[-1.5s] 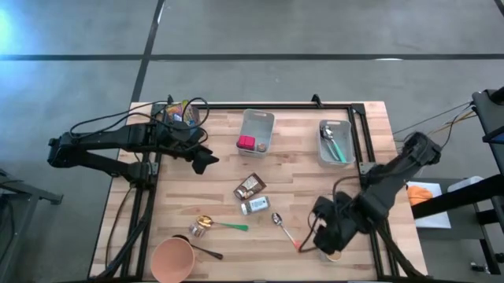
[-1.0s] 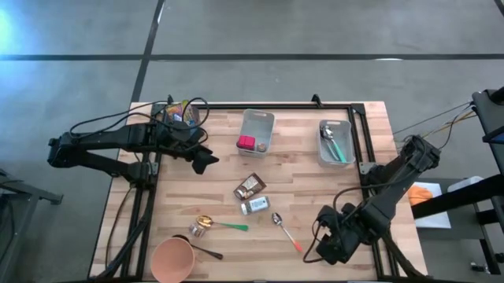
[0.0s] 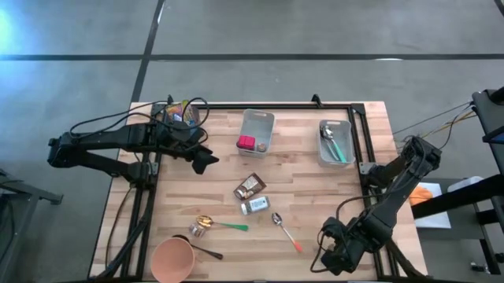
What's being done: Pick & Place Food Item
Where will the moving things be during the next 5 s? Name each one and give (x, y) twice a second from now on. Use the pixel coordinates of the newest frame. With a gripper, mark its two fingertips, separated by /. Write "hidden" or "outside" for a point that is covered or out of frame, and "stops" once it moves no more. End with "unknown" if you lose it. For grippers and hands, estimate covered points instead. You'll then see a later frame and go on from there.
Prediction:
robot's right gripper: (330, 261)/(343, 244) (330, 264)/(342, 248) (329, 263)/(342, 246) (328, 261)/(339, 244) (328, 262)/(339, 245) (329, 261)/(337, 249) (330, 258)/(340, 245) (331, 260)/(338, 245) (329, 256)/(336, 242) (303, 214)/(311, 201) (280, 152)/(289, 142)

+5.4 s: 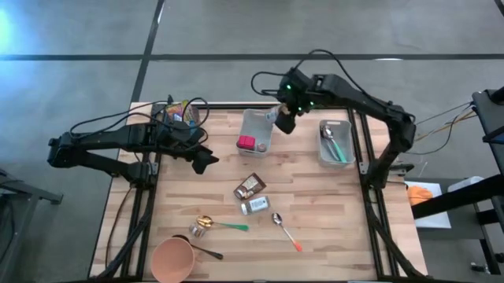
jar with tan lid: (276, 115) (266, 108) (265, 110) (263, 111) (261, 112) (261, 112) hidden hidden (269, 120) stops
robot's right gripper: (279, 120)/(285, 110) (270, 115)/(272, 103) (263, 115)/(266, 104) (266, 120)/(269, 108) (268, 125)/(271, 114) (269, 125)/(271, 114) (272, 129)/(273, 118) (272, 128)/(273, 114) (271, 129)/(273, 114) (270, 124)/(273, 109) (272, 121)/(277, 107)

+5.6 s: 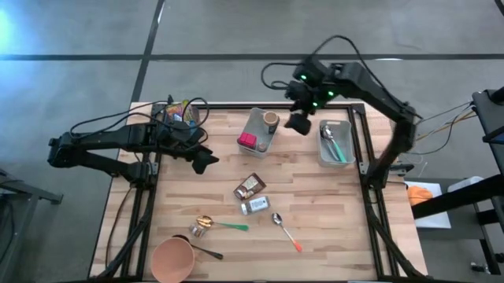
robot's left gripper: (213, 153)/(218, 160) (213, 153)/(218, 160) (213, 153)/(218, 160) (215, 152)/(221, 157) (218, 154)/(225, 158) (223, 184)/(226, 193) (223, 205)/(221, 218) (218, 213)/(214, 226) (221, 218)/(217, 230) (221, 220)/(220, 226) (220, 221)/(219, 224)
robot's right gripper: (285, 127)/(289, 113) (301, 145)/(306, 132) (301, 184)/(307, 170) (302, 185)/(309, 170) (303, 185)/(308, 170) (303, 186)/(308, 170) (303, 187)/(308, 171) (301, 187)/(307, 172) (300, 185)/(304, 170) stops

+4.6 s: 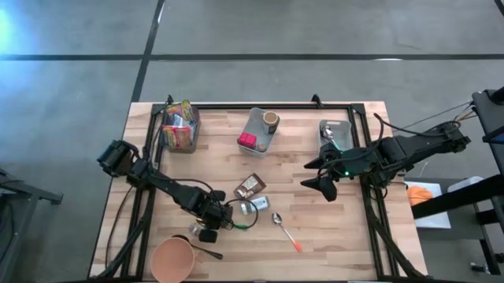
gold spoon with green handle: (220, 225) (224, 216) (227, 208) (232, 199) (241, 192) (240, 191) (238, 193) (238, 193) (243, 194) hidden hidden
small glass jar: (197, 230) (197, 235) (197, 240) (198, 244) stops
robot's left gripper: (221, 220)/(220, 225) (220, 222)/(220, 223) (219, 224)/(219, 224) (233, 200)/(233, 200) (242, 192)/(242, 192) (241, 190)/(241, 190) (241, 191)/(241, 191) (241, 192)/(241, 192) (243, 189)/(243, 189) (247, 176)/(244, 176) (239, 149)/(238, 153)
robot's right gripper: (301, 183)/(304, 168) (301, 184)/(304, 168) (301, 188)/(303, 171) (291, 194)/(289, 173) (278, 190)/(272, 169) (261, 196)/(254, 176) (259, 193)/(255, 184) (256, 184)/(256, 184) (261, 192)/(261, 192) (277, 177)/(277, 177) (297, 150)/(297, 150)

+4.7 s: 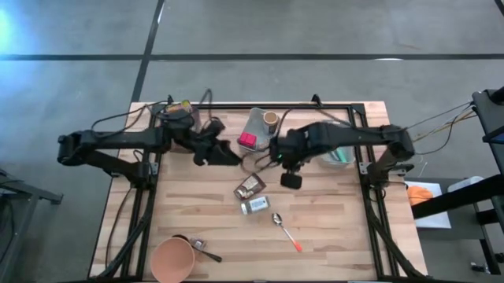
robot's left gripper: (243, 163)/(238, 165) (238, 149)/(238, 154) (235, 148)/(233, 152) (234, 149)/(233, 154) (233, 150)/(233, 155) (233, 150)/(233, 155) (232, 151)/(233, 156) (232, 152)/(233, 157) (228, 164)/(229, 171) (232, 182)/(233, 195) (237, 205)/(238, 218)
robot's right gripper: (284, 165)/(284, 165) (312, 149)/(312, 149) (333, 149)/(333, 149) (336, 151)/(336, 151) (336, 155)/(336, 155) (336, 157)/(336, 157) (332, 158)/(337, 155) (328, 157)/(338, 151) (316, 153)/(322, 144) (306, 159)/(310, 148) (293, 181)/(294, 169)

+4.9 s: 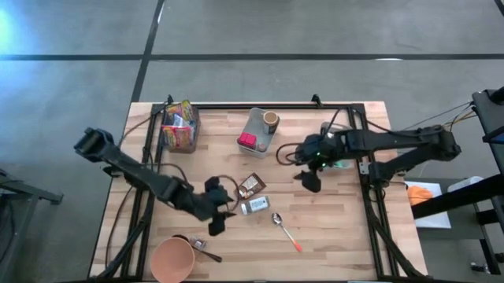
silver-capped bottle with white label: (255, 205) (255, 205) (255, 205) (255, 205) (255, 205) (255, 205) (255, 205) (256, 207) (248, 197) (237, 168) (234, 152)
robot's left gripper: (234, 202)/(236, 215) (241, 209)/(243, 222) (241, 207)/(244, 220) (244, 202)/(247, 215) (244, 199)/(248, 218) (246, 201)/(250, 220) (245, 200)/(249, 217) (247, 207)/(249, 217) (240, 202)/(243, 211) (222, 169)/(228, 171) (218, 150)/(225, 154)
robot's right gripper: (294, 178)/(296, 166) (286, 188)/(286, 175) (284, 190)/(285, 177) (284, 190)/(285, 177) (284, 190)/(285, 177) (285, 190)/(285, 177) stops

